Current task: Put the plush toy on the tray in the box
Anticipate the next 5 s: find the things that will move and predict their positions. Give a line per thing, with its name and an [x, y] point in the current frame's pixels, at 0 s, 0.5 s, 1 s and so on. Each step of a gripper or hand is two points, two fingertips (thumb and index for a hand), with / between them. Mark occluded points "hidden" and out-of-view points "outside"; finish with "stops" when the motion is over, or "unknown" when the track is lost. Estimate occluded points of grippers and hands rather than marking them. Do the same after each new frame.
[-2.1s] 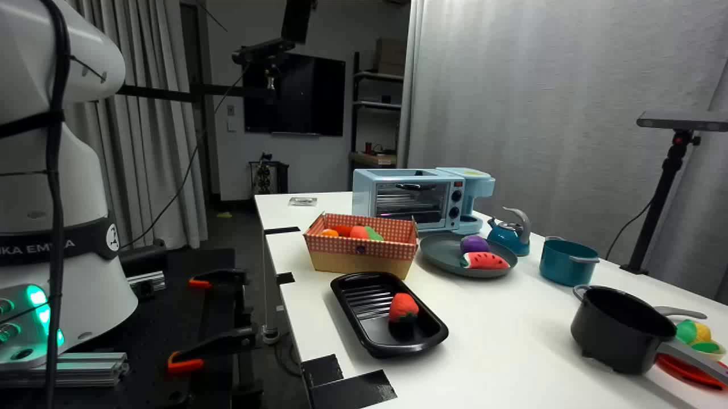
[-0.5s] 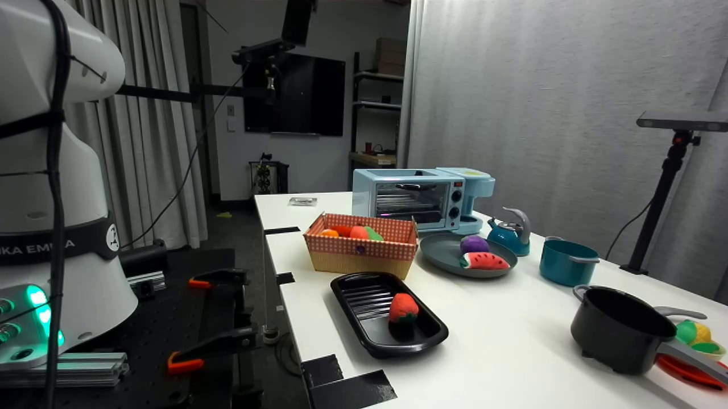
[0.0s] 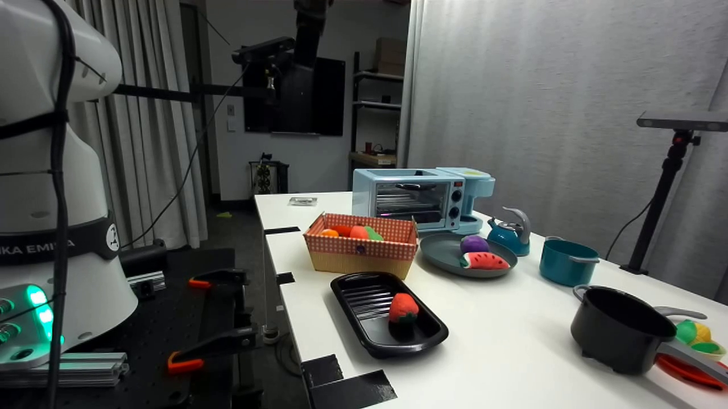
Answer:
operator's hand: outside outside outside outside outside [93, 126]/[113, 129] [99, 140]/[123, 141] [100, 149]/[122, 151] [101, 157]/[121, 160] [106, 169]/[126, 170] [107, 177]/[126, 179]
gripper: [310, 12]/[304, 66] [330, 99]/[310, 115] [338, 145]/[312, 142] [359, 167]/[329, 161] [375, 181]/[342, 176] [381, 200]/[347, 193] [394, 213]/[360, 205] [399, 229]/[366, 218] [397, 243]/[367, 228] [401, 255]/[374, 239] [407, 268]/[380, 251]

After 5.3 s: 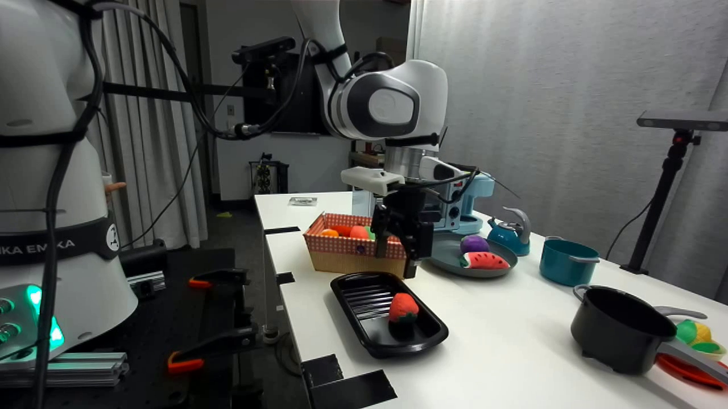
red plush strawberry: [404, 309] [404, 309] [404, 309] [404, 309] [404, 309] [403, 309] [404, 304] [409, 295] [413, 286] [417, 260] [413, 216]
operator's hand: [107, 182]/[126, 184] [109, 190]/[127, 193] [108, 194]/[126, 196] [108, 197]/[126, 199] [108, 200]/[127, 203] [108, 203]/[124, 206] [107, 203]/[119, 208] outside outside [89, 107]/[100, 112] [99, 107]/[115, 110]
gripper: [407, 277]/[381, 259] [412, 287]/[385, 268] [412, 297]/[386, 276] [413, 303]/[387, 282] [415, 306]/[389, 285] [414, 313]/[390, 290] [407, 316]/[393, 303] [405, 312]/[401, 308] [409, 306]/[405, 302] [422, 267]/[417, 264] [418, 219]/[413, 218]

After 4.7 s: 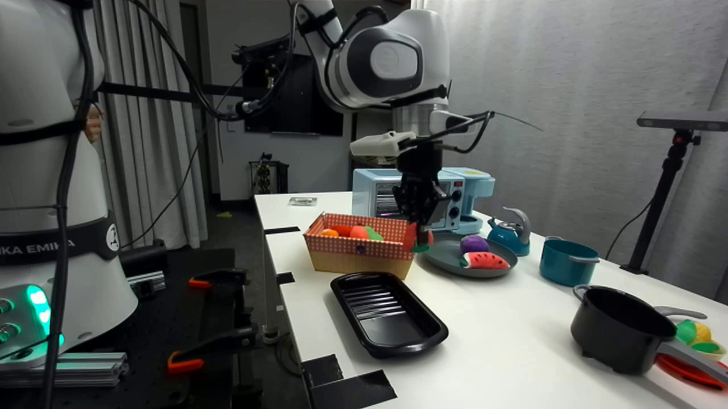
red plush strawberry: [419, 239] [408, 198] [387, 185] [377, 182] [372, 185] [376, 201] [386, 225] [394, 245] stops
operator's hand: [89, 107]/[100, 112] [108, 108]/[127, 108] [119, 115]/[139, 116] [127, 121]/[147, 121] [129, 124]/[149, 121] [126, 123]/[148, 118] [121, 121]/[143, 117] [111, 118]/[134, 114] [97, 112]/[116, 110] outside outside
gripper: [421, 245]/[416, 242] [413, 202]/[407, 201] [391, 188]/[386, 188] [382, 184]/[377, 184] [375, 187]/[370, 186] [379, 189]/[364, 187] [386, 184]/[356, 182] [386, 184]/[356, 182] [381, 187]/[352, 185] [378, 191]/[348, 189] [378, 199]/[348, 195]

